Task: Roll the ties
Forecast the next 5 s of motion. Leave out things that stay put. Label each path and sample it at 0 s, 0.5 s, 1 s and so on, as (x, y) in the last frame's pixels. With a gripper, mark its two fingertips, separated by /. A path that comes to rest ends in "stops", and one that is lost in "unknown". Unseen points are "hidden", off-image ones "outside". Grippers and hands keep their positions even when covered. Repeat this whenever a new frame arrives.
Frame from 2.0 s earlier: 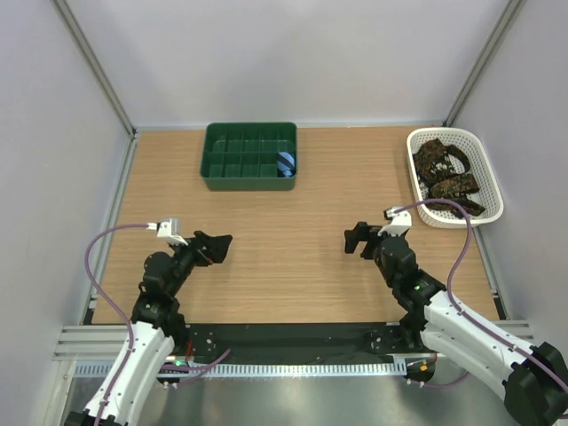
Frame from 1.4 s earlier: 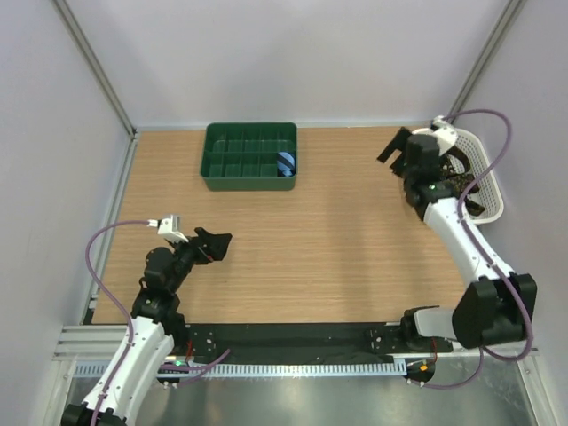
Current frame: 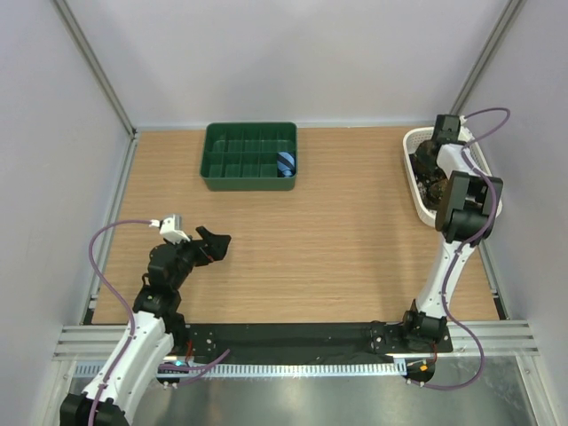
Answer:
brown key-patterned tie: (443, 177) (441, 124) (411, 94) (357, 113) (375, 127) (316, 144) (289, 155) (317, 123) (327, 109) (310, 127) (316, 111)
robot's left gripper: (205, 241)/(228, 236) (207, 240)/(229, 236) (209, 240)/(231, 236) (211, 238)/(233, 236) (212, 238)/(234, 236) (214, 238)/(236, 236) (227, 229)/(246, 237) (231, 227)/(249, 239) (267, 211)/(283, 231) (299, 208)/(302, 240) (306, 208)/(307, 242)
robot's right gripper: (420, 161)/(420, 161) (454, 74)/(454, 74) (422, 6)/(422, 6) (371, 13)/(372, 14) outside (305, 113)/(305, 113) (304, 57)/(304, 57) (307, 62)/(308, 61) (332, 34)/(332, 34) (308, 43)/(308, 43) (310, 41)/(310, 41)

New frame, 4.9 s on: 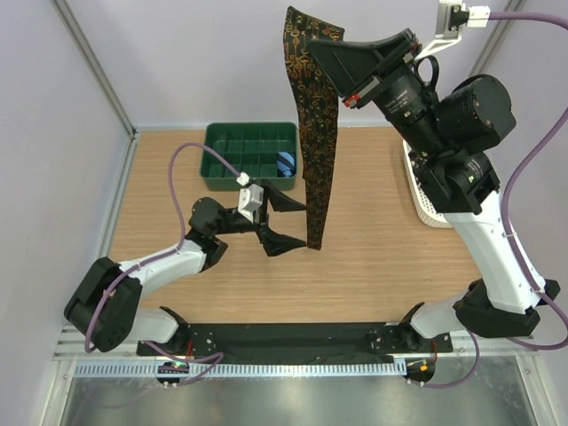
brown key-patterned tie: (316, 111) (316, 111) (316, 111) (320, 115) (327, 121) (334, 157) (329, 195) (303, 208) (280, 250) (296, 245) (301, 238)
robot's left gripper: (306, 208)/(307, 242) (307, 201)/(313, 231) (322, 217)/(324, 243) (323, 246)/(325, 260) (318, 259)/(318, 260) (308, 270)/(308, 270) (297, 264)/(297, 264) (321, 192)/(321, 192) (326, 164)/(327, 162) (326, 164)/(327, 161) (333, 162)/(333, 159)
robot's right gripper: (310, 41)/(310, 41) (314, 29)/(314, 29) (316, 26)/(316, 26) (326, 22)/(326, 22) (333, 20)/(333, 20) (383, 34)/(383, 34) (403, 117)/(404, 117) (361, 156)/(384, 162) (340, 167)/(355, 156) (317, 201)/(319, 166) (291, 186)/(292, 180)

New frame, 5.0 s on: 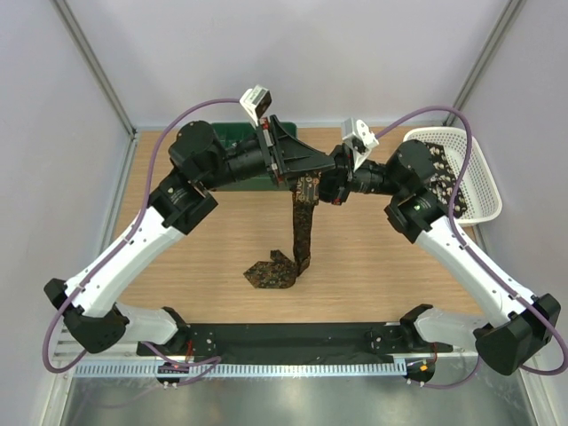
brown key-patterned tie: (301, 238) (306, 229) (316, 231) (317, 220) (317, 212) (317, 210) (317, 209) (317, 207) (318, 201) (321, 212) (322, 216)
robot's left gripper: (334, 162)/(334, 159) (288, 142)/(289, 122) (254, 156)/(269, 153) (259, 188)/(279, 218) (291, 199)/(304, 236) (306, 196)/(315, 226) (318, 193)/(322, 208) (324, 197)/(324, 208) (325, 188)/(325, 188) (287, 155)/(287, 156) (288, 193)/(301, 224)
robot's right gripper: (291, 184)/(291, 182) (292, 184)/(292, 183) (300, 185)/(301, 185) (311, 173)/(311, 173) (307, 167)/(307, 167) (307, 165)/(307, 165) (307, 166)/(307, 166) (306, 164)/(307, 165) (306, 163)/(306, 164) (307, 175)/(307, 175) (304, 185)/(304, 186)

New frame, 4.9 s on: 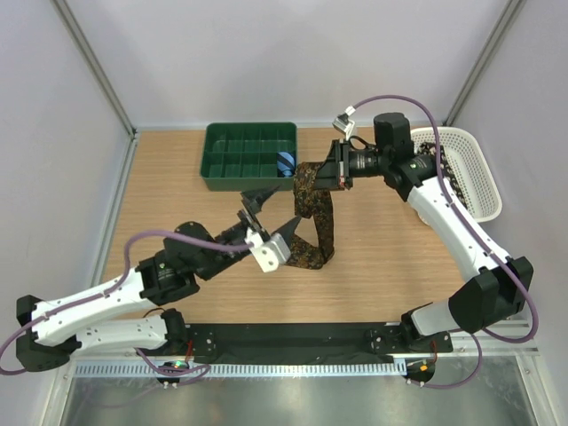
brown key-patterned tie: (322, 218) (319, 193) (322, 188) (325, 188) (325, 188) (324, 185) (322, 192) (315, 230) (291, 241) (259, 211) (249, 195)
robot's left gripper: (285, 185)/(301, 216) (300, 196)/(305, 221) (320, 191)/(320, 203) (311, 188)/(316, 195) (323, 182)/(324, 186) (309, 165)/(312, 170) (311, 177)/(311, 178) (293, 154)/(294, 156) (262, 137)/(264, 138) (224, 99)/(226, 100) (228, 91)/(230, 92)
robot's right gripper: (304, 187)/(304, 188) (307, 167)/(307, 167) (315, 154)/(315, 155) (314, 155)/(314, 155) (315, 155)/(315, 155) (315, 157)/(315, 157) (312, 159)/(312, 159) (297, 182)/(299, 182) (280, 239)/(288, 236) (279, 270)/(285, 264) (277, 259)/(289, 245)

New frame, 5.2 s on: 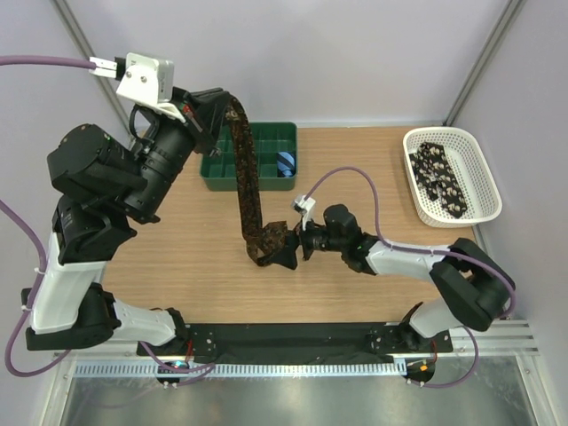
brown key-patterned tie: (248, 192) (248, 186) (247, 189) (280, 186) (290, 212) (287, 234) (277, 234) (276, 234) (275, 233) (273, 231) (266, 229)
robot's left gripper: (226, 90)/(228, 90) (214, 86)/(215, 87) (186, 89)/(188, 89) (187, 119)/(189, 118) (191, 193)/(192, 193) (180, 228)/(181, 228) (171, 227)/(171, 226) (170, 224)/(171, 223) (169, 223)/(170, 222) (169, 223)/(170, 222) (156, 212)/(156, 211)
robot's right gripper: (270, 259)/(283, 241) (246, 247)/(254, 232) (261, 249)/(261, 249) (329, 212)/(329, 212) (328, 270)/(328, 270) (313, 260)/(332, 253) (317, 226)/(342, 216) (304, 251)/(323, 238) (304, 262)/(323, 244) (313, 246)/(313, 246) (304, 247)/(305, 247)

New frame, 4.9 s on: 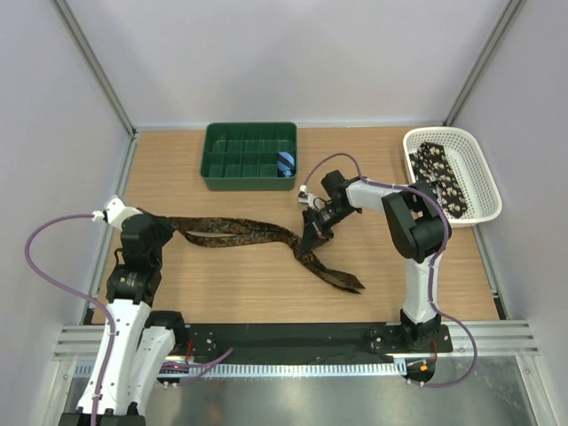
brown key-patterned tie: (268, 233) (260, 230) (255, 241) (255, 241) (255, 241) (255, 241) (256, 241) (274, 229) (298, 212) (307, 207) (319, 209)
robot's left gripper: (162, 218)/(163, 217) (148, 200)/(149, 200) (149, 201)/(149, 200) (149, 201)/(150, 200) (150, 201)/(151, 200) (152, 201)/(153, 200) (153, 201)/(154, 200) (169, 210)/(170, 209) (204, 249)/(204, 249) (225, 272)/(226, 272) (230, 285)/(246, 278)
robot's right gripper: (301, 252)/(301, 252) (307, 238)/(322, 244) (331, 228)/(351, 227) (349, 255)/(372, 257) (351, 255)/(370, 261) (353, 253)/(367, 256) (353, 251)/(354, 251) (370, 224)/(370, 224) (376, 185)/(376, 185) (381, 156)/(381, 156) (367, 143)/(386, 148)

